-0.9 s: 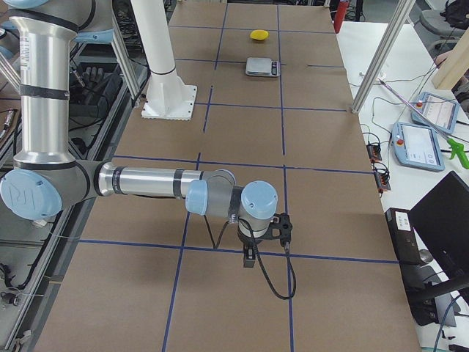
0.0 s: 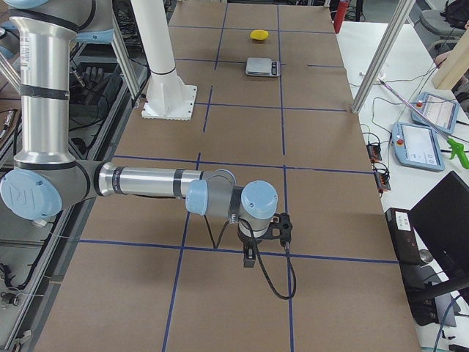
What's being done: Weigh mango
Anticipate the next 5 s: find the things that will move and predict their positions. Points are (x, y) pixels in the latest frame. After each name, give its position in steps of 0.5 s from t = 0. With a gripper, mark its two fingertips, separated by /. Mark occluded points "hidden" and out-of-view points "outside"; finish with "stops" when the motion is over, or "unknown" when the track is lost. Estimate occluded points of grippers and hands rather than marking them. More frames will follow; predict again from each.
yellow mango: (259, 34) (259, 34) (259, 34) (259, 34) (259, 34) (259, 34) (263, 38) (269, 44) (265, 53) (261, 60) (264, 60)
right gripper: outside outside outside (257, 36)/(258, 32) (258, 37)/(259, 33) (259, 38)/(260, 33) (264, 41)/(264, 37) (272, 47)/(270, 43) (269, 56)/(266, 52) (265, 62)/(262, 58) (267, 61)/(263, 58)

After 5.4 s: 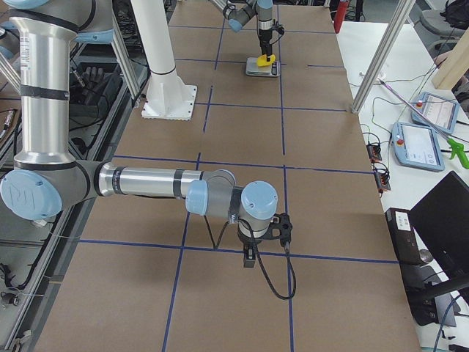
right gripper: (269, 61)/(265, 57) (272, 53)/(269, 49) (283, 25)/(280, 20) outside outside outside outside outside outside outside outside

